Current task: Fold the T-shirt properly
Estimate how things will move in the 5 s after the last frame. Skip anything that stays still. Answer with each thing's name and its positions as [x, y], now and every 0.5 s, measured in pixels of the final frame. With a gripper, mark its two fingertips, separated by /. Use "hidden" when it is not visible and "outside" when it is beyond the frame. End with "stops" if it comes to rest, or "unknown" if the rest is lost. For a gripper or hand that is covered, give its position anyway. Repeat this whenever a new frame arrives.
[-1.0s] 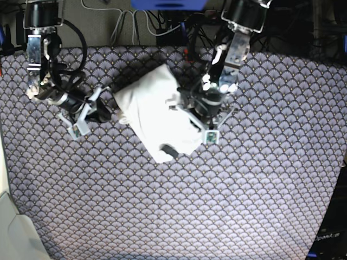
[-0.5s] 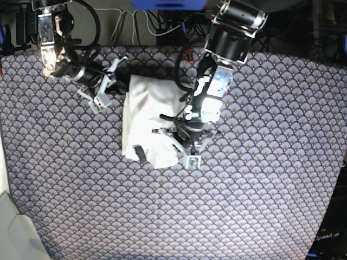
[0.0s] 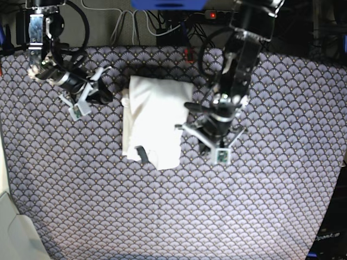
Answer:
robot's left gripper: [198, 155]/[198, 155] [241, 99]/[241, 99] [268, 77]/[268, 77] [268, 76]/[268, 76] [268, 71]/[268, 71] [268, 62]/[268, 62] [267, 62]/[267, 62] [268, 62]/[268, 62] [272, 60]/[272, 60] [262, 40]/[261, 40] [250, 3]/[250, 3]
robot's right gripper: [112, 100]/[109, 101] [147, 135]/[144, 138] [178, 132]/[176, 134] [170, 135]/[168, 137] [171, 146]/[168, 148] [167, 156]/[164, 158] [175, 134]/[172, 137] [171, 103]/[169, 106] [176, 92]/[174, 95] [174, 44]/[172, 46] [153, 9]/[151, 11]

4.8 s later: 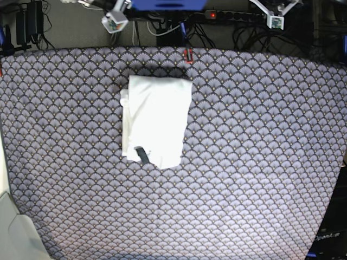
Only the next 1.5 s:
robot's left gripper: [259, 15]/[259, 15] outside [245, 24]/[245, 24] [243, 26]/[243, 26]
robot's right gripper: [163, 15]/[161, 17] [133, 8]/[130, 9] [107, 27]/[105, 27] [85, 24]/[83, 24]

